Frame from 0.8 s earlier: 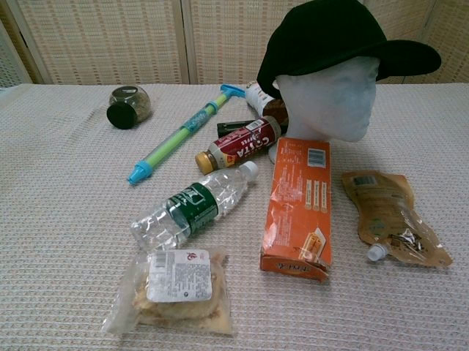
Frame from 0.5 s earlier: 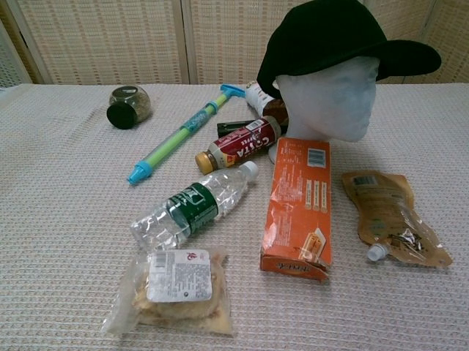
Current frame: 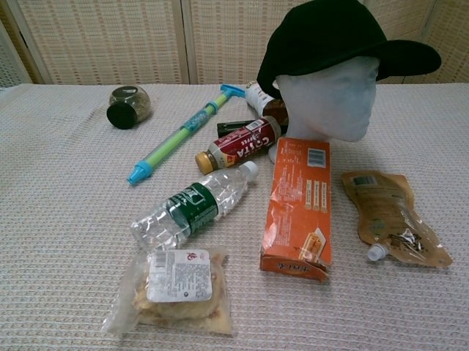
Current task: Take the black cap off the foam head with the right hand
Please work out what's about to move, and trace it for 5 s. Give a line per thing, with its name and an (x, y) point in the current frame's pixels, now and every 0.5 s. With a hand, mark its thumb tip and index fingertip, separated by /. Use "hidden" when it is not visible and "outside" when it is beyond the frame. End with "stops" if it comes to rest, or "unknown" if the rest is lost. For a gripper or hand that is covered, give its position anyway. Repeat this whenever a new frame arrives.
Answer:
black baseball cap: (336, 44) (336, 44) (335, 46) (330, 30) (329, 21) (370, 35) (413, 68) (430, 114) (427, 146) (419, 146) (421, 151)
black-gloved hand: outside outside (419, 73)/(392, 50) (410, 25)/(398, 10) outside outside outside outside outside (462, 96)/(454, 86) outside

